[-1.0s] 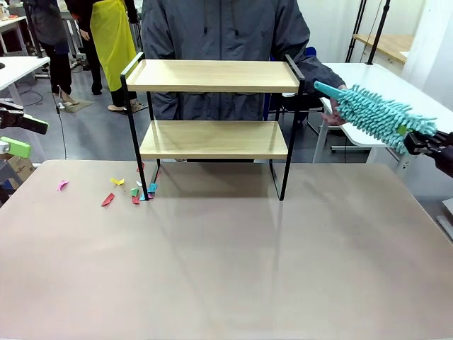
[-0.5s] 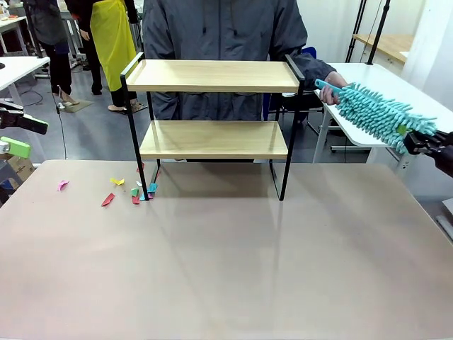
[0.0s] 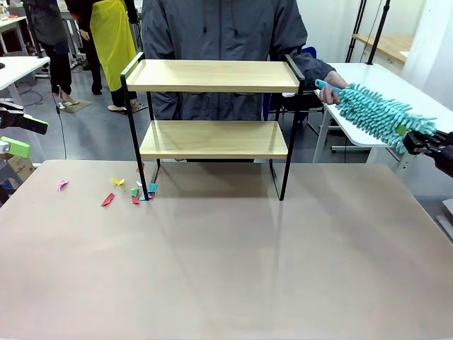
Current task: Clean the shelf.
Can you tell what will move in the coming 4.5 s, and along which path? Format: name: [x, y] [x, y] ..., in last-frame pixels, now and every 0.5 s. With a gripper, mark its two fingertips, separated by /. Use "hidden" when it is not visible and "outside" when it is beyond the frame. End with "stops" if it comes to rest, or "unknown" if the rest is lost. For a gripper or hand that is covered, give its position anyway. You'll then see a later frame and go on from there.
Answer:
robot's right gripper: [415, 126]/[396, 128] [418, 127]/[395, 127] outside outside outside stops

